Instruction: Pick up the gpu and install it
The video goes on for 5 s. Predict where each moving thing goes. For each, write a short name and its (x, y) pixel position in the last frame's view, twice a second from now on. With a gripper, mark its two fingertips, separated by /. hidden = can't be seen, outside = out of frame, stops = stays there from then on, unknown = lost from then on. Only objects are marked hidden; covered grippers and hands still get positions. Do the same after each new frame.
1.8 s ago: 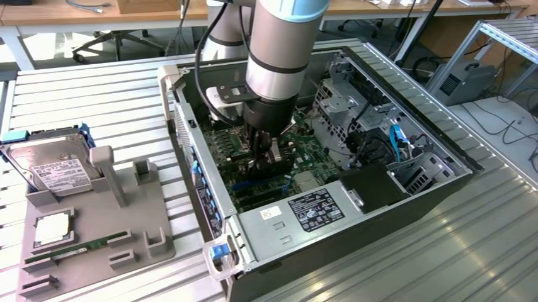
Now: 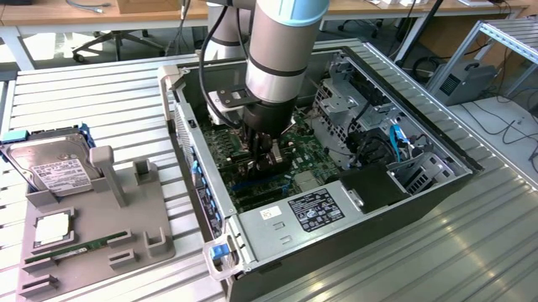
gripper: (253, 163)/(257, 170) (253, 163)/(257, 170) (253, 163)/(257, 170) (253, 163)/(257, 170) (253, 164)/(256, 171) (253, 164)/(256, 171) (253, 164)/(256, 171) (252, 162)/(257, 172) (253, 157)/(258, 167) (253, 147)/(258, 157) (259, 148)/(260, 151)

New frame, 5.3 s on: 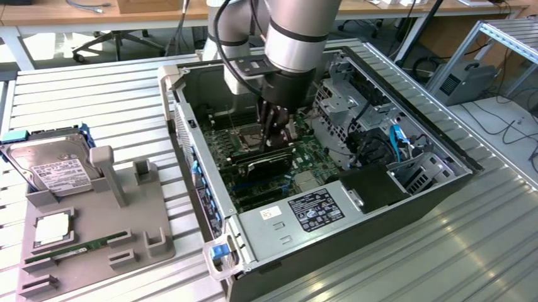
gripper: (265, 148)/(265, 148) (274, 146)/(274, 147) (277, 146)/(277, 146) (277, 146)/(277, 146) (267, 150)/(267, 150) (257, 154)/(257, 155) (249, 158)/(249, 158) stops

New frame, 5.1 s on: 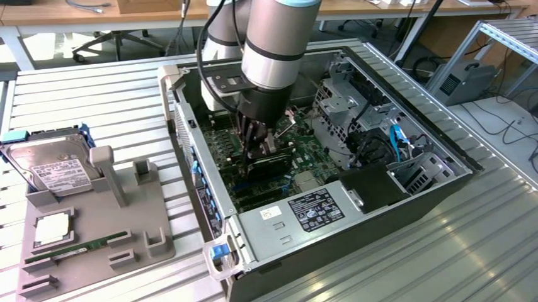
gripper: (247, 160)/(247, 160) (247, 161)/(247, 162) (246, 162)/(246, 162) (244, 161)/(245, 161) (246, 154)/(246, 154) (243, 150)/(243, 150) (234, 152)/(234, 152) (223, 156)/(223, 156) (220, 158)/(220, 158) (215, 159)/(215, 160) (214, 160)/(214, 160)

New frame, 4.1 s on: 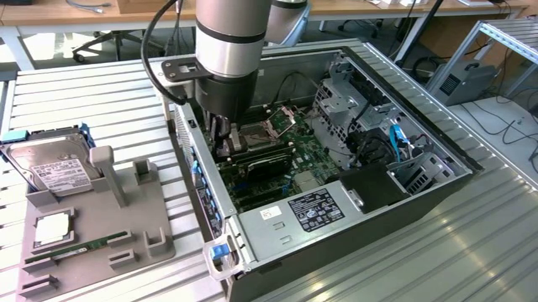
gripper: (219, 158)/(219, 159) (214, 160)/(215, 160) (214, 160)/(214, 160) (215, 162)/(215, 163) (222, 165)/(222, 166) (235, 165)/(235, 165) (242, 165)/(242, 165) (240, 160)/(240, 160) (238, 159)/(239, 159) (236, 160)/(236, 161) (233, 162)/(233, 162)

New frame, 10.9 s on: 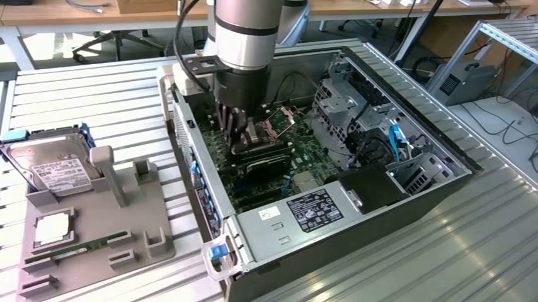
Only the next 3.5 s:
gripper: (232, 159)/(233, 159) (242, 156)/(242, 156) (253, 153)/(253, 153) (264, 150)/(264, 150) (268, 149)/(268, 149) (273, 147)/(273, 148) (277, 146)/(277, 146) (279, 145)/(279, 146)

